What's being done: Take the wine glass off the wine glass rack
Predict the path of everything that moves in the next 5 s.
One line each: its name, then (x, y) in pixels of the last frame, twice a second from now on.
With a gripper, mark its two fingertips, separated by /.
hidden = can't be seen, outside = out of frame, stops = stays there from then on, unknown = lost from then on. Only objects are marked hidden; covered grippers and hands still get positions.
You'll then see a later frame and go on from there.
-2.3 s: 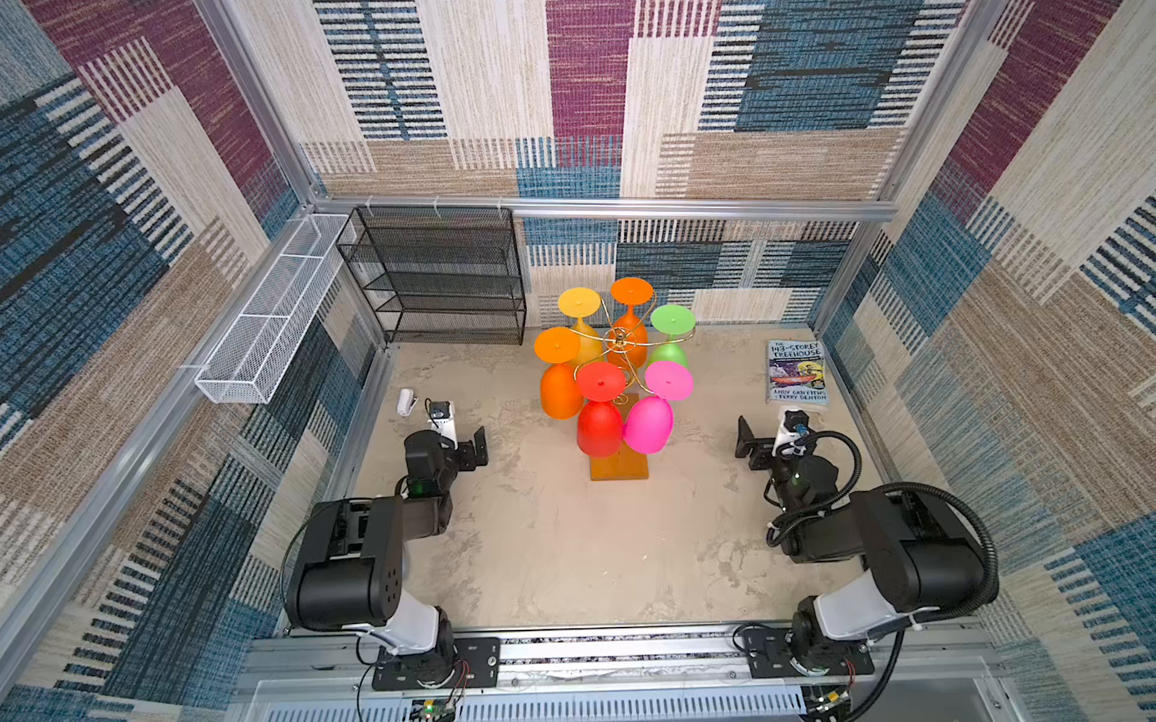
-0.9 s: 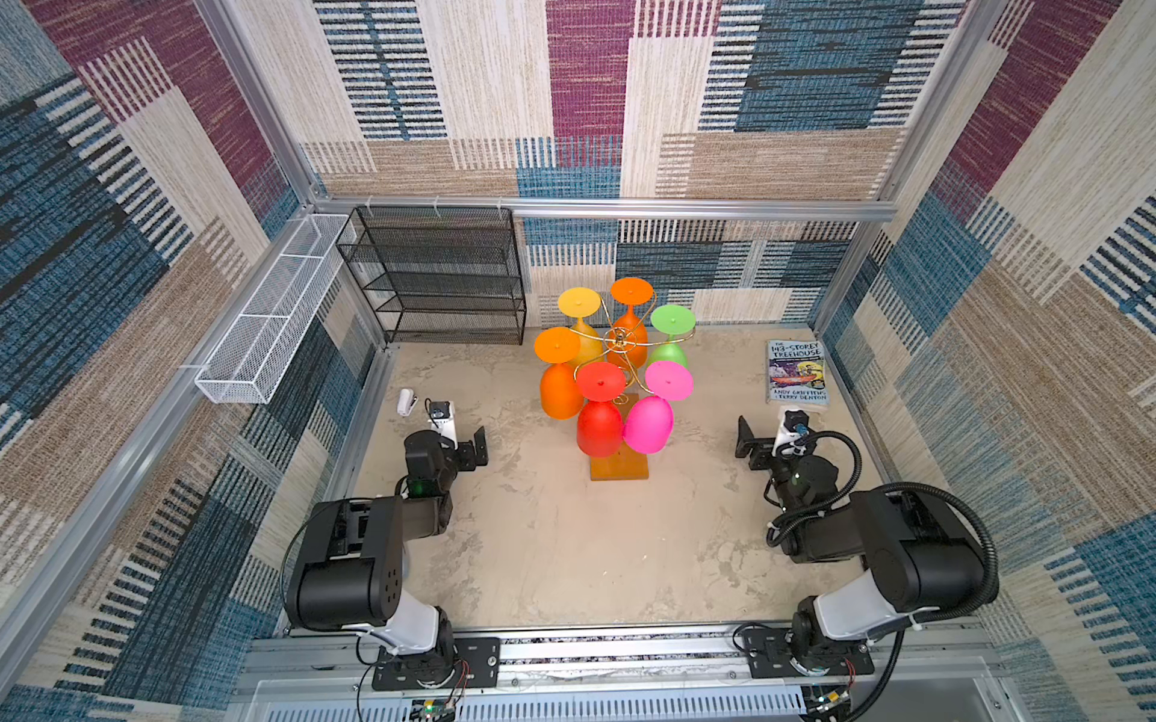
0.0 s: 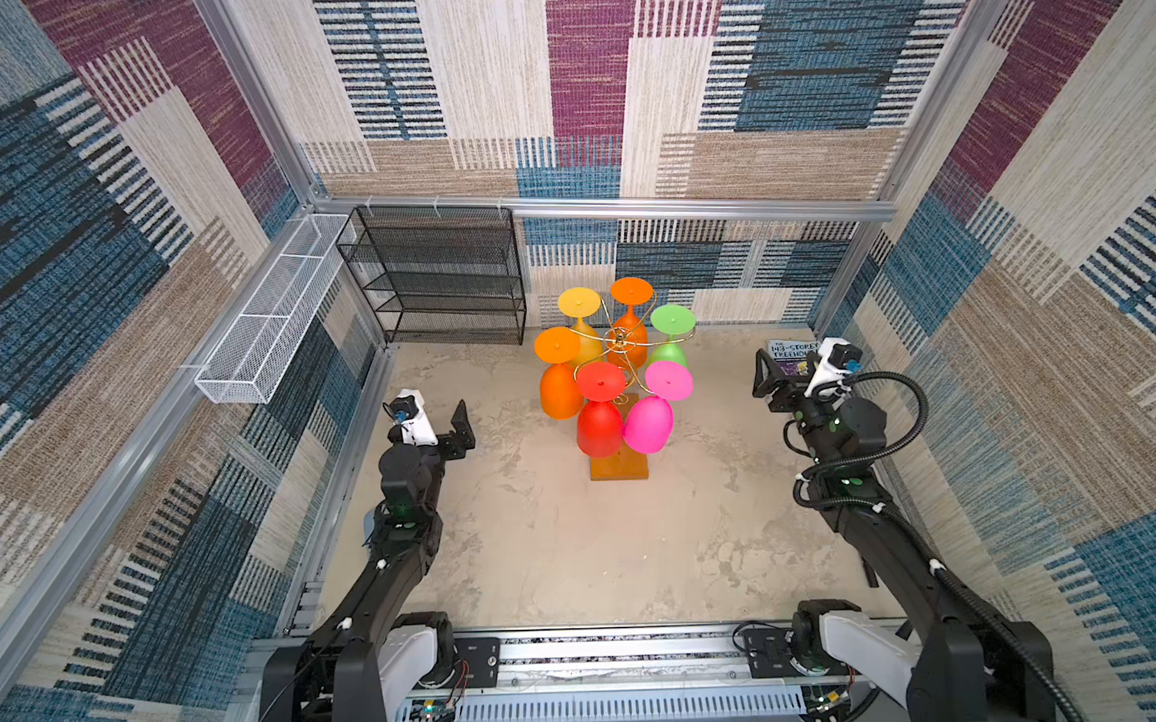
robot's left gripper: (421, 409)/(463, 403) (443, 386)/(475, 376) (454, 402)/(484, 394) (459, 405)/(488, 398) stops
robot's right gripper: (760, 351)/(806, 353) (741, 298)/(763, 301) (712, 307)/(721, 314) (688, 310)/(696, 315) (685, 309)/(692, 313) (683, 309)/(689, 312) stops

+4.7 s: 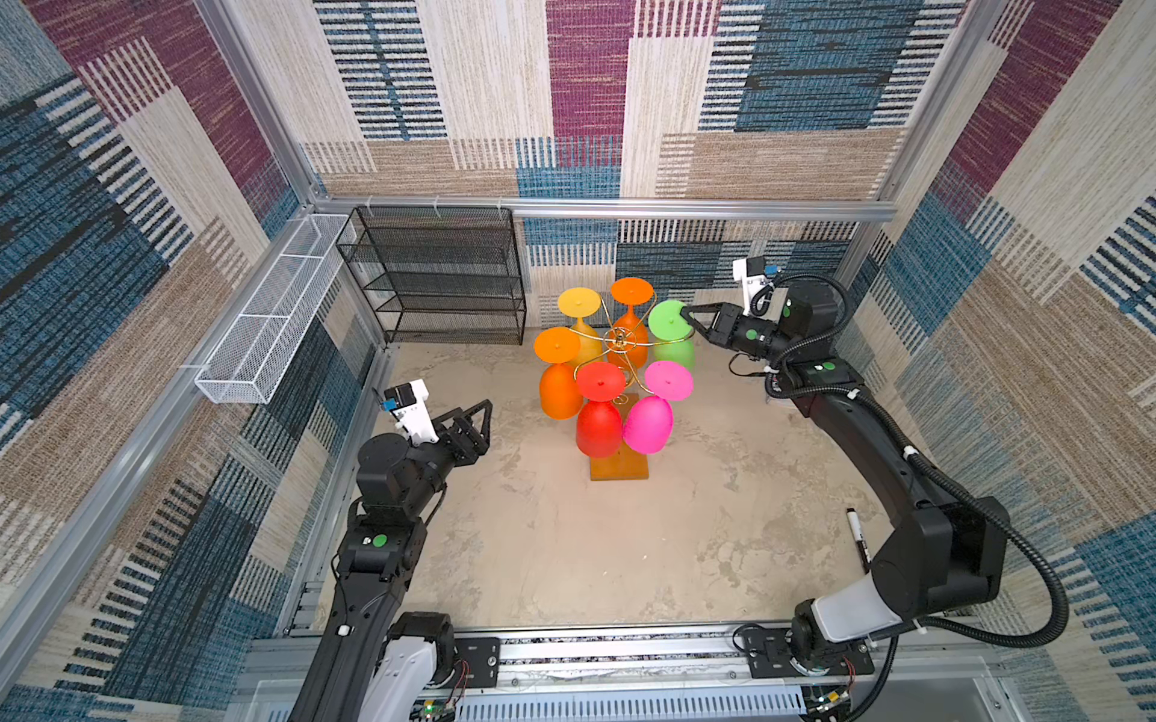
green wine glass: (672, 341) (677, 332) (680, 333) (683, 335) (685, 337) (681, 339) (663, 332) (663, 319) (694, 310) (742, 305) (758, 302)
robot's left gripper: (462, 410)/(490, 403) (463, 412)/(490, 406) (462, 413)/(490, 406) (463, 413)/(490, 407) (463, 414)/(490, 407) (464, 414)/(490, 407) (463, 414)/(490, 407) (463, 414)/(490, 408) (463, 415)/(490, 408) (459, 412)/(487, 406) (493, 347)/(511, 355)
robot's right gripper: (681, 310)/(684, 312) (683, 310)/(683, 310) (688, 306)/(688, 306) (696, 308)/(696, 309) (706, 309)/(707, 310) (698, 316)/(698, 317) (678, 306)/(678, 307) (675, 293)/(675, 294) (708, 278)/(708, 279) (758, 289)/(758, 290) (798, 301)/(798, 300)

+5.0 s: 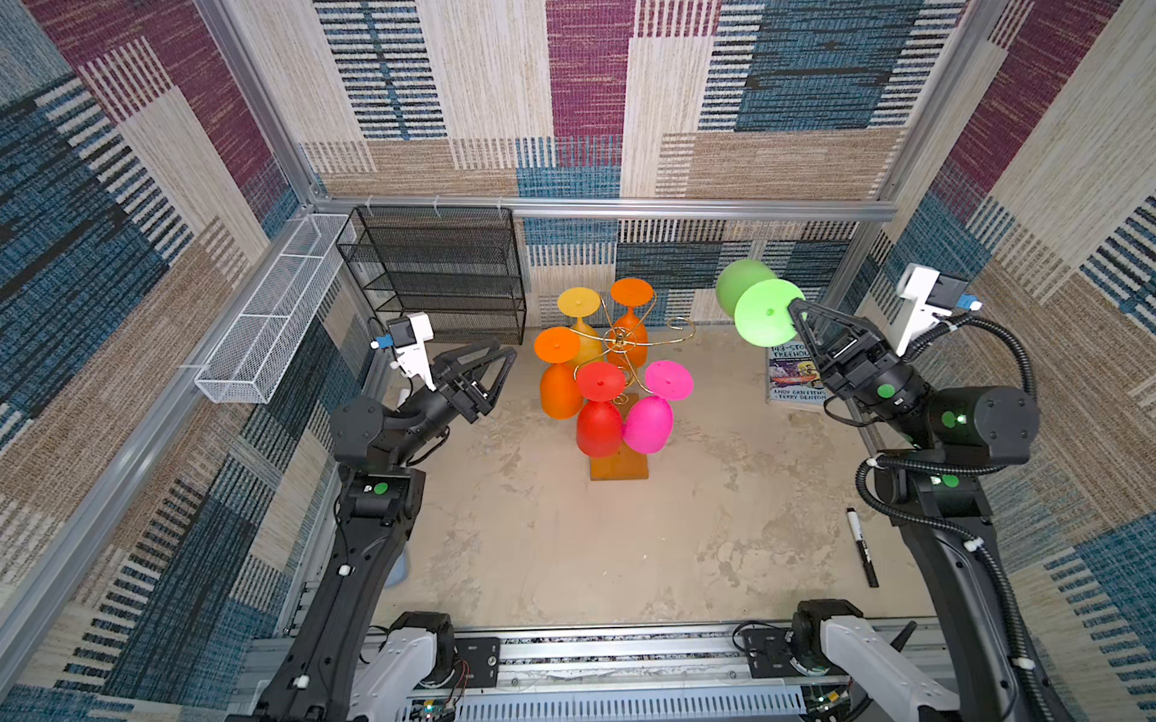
green wine glass: (759, 301) (688, 332) (657, 341) (648, 344) (648, 339) (639, 332) (612, 342) (610, 343) (617, 332) (632, 400) (646, 501)
robot's left gripper: (498, 342)/(513, 351) (575, 313)/(569, 329) (598, 325)/(591, 340) (608, 340)/(602, 353) (598, 345)/(595, 351) (589, 348)/(587, 354) (586, 367)/(584, 370) (588, 368)/(588, 370) (597, 351)/(598, 353) (616, 428)/(616, 432) (635, 536)/(636, 539)
robot's right gripper: (793, 303)/(793, 303) (745, 344)/(744, 342) (712, 356)/(711, 355) (704, 353)/(703, 352) (714, 338)/(713, 337) (712, 321)/(711, 319) (687, 301)/(686, 301) (678, 310)/(677, 310) (722, 293)/(735, 292) (745, 338)/(773, 343) (739, 375)/(769, 380)

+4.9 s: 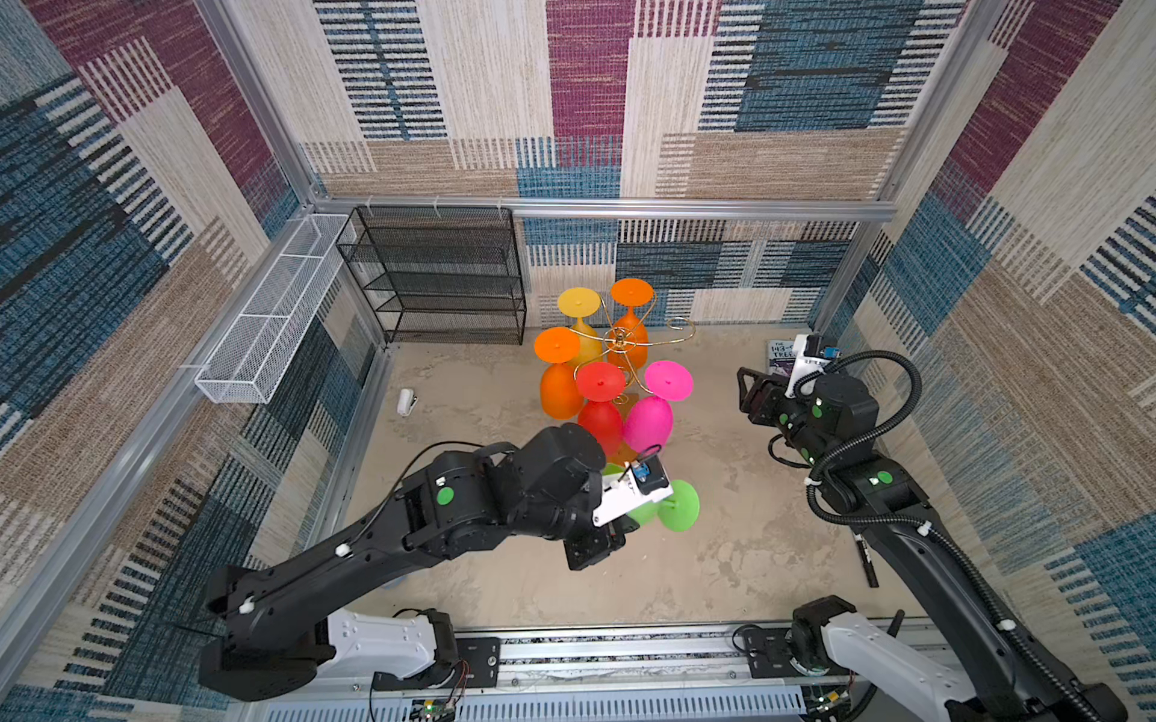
green wine glass: (647, 498) (641, 513) (634, 526) (628, 536) stops
robot's left gripper: (634, 525)/(635, 528) (639, 548)/(640, 552) (633, 559)/(634, 563) (633, 550)/(637, 566) (626, 508)/(634, 541) (542, 447)/(568, 480) (515, 424)/(549, 447) (507, 412)/(540, 427) stops
robot's right gripper: (740, 371)/(770, 377) (740, 385)/(770, 391) (740, 387)/(770, 393) (740, 388)/(769, 394) (744, 381)/(771, 386) (709, 373)/(718, 372) (698, 388)/(703, 388) (694, 383)/(698, 384) (691, 377)/(694, 379) (685, 379)/(687, 381) (678, 378)/(680, 379)

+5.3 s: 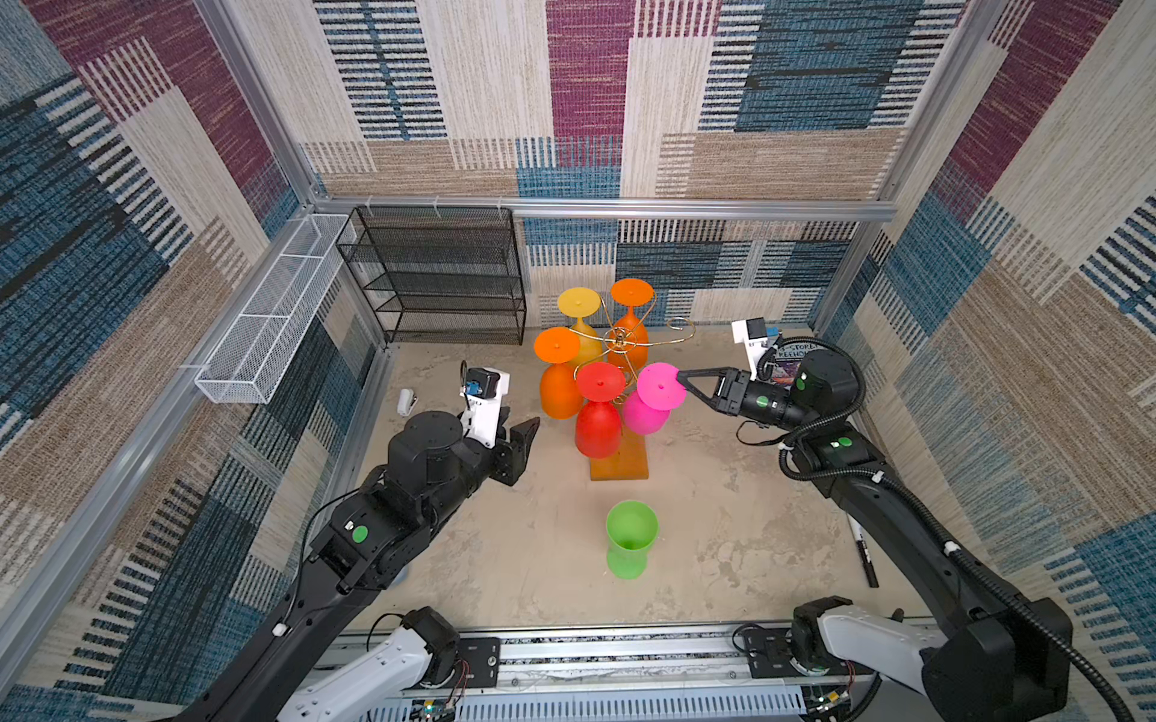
pink wine glass: (652, 399) (656, 391) (650, 390) (655, 382) (668, 370) (696, 364) (724, 351) (718, 335) (677, 355) (660, 362) (651, 362)
robot's left gripper: (510, 411)/(538, 421) (507, 412)/(536, 422) (504, 414)/(533, 424) (506, 416)/(534, 425) (507, 416)/(535, 426) (510, 417)/(537, 427) (534, 400)/(559, 412) (583, 365)/(599, 379) (591, 352)/(600, 371) (596, 339)/(597, 358) (599, 338)/(596, 357)
robot's right gripper: (678, 376)/(678, 376) (679, 368)/(679, 369) (674, 366)/(674, 366) (671, 351)/(671, 352) (677, 336)/(677, 336) (713, 340)/(713, 340) (776, 336)/(776, 336) (773, 332)/(772, 331) (741, 366)/(740, 365) (721, 366)/(720, 365) (720, 363)/(719, 362)

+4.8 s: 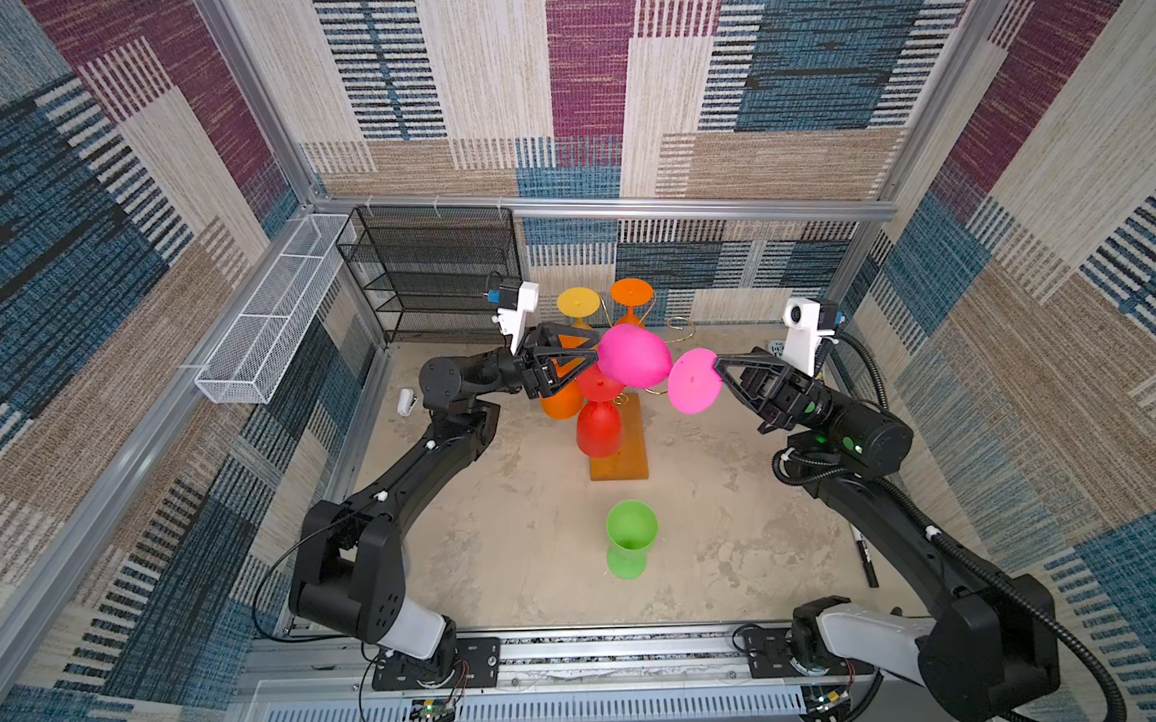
pink wine glass: (654, 365) (646, 359) (639, 354) (631, 350) (622, 353) (604, 366) (569, 411) (534, 455) (540, 483) (556, 508) (564, 516)
robot's left gripper: (600, 337)/(596, 356) (598, 338)/(594, 357) (600, 343)/(596, 360) (592, 353)/(590, 359) (586, 368)/(585, 370) (585, 366)/(584, 368) (569, 373)/(570, 375) (517, 473)/(518, 475) (526, 506)/(528, 508) (554, 523)/(555, 524) (568, 532)/(570, 534)
robot's right gripper: (717, 362)/(716, 362) (727, 368)/(725, 367) (706, 352)/(705, 351) (712, 336)/(710, 336) (707, 323)/(701, 314) (731, 315)/(733, 299) (761, 323)/(791, 320) (760, 347)/(795, 349) (752, 360)/(786, 363) (743, 368)/(777, 371) (741, 370)/(776, 373)

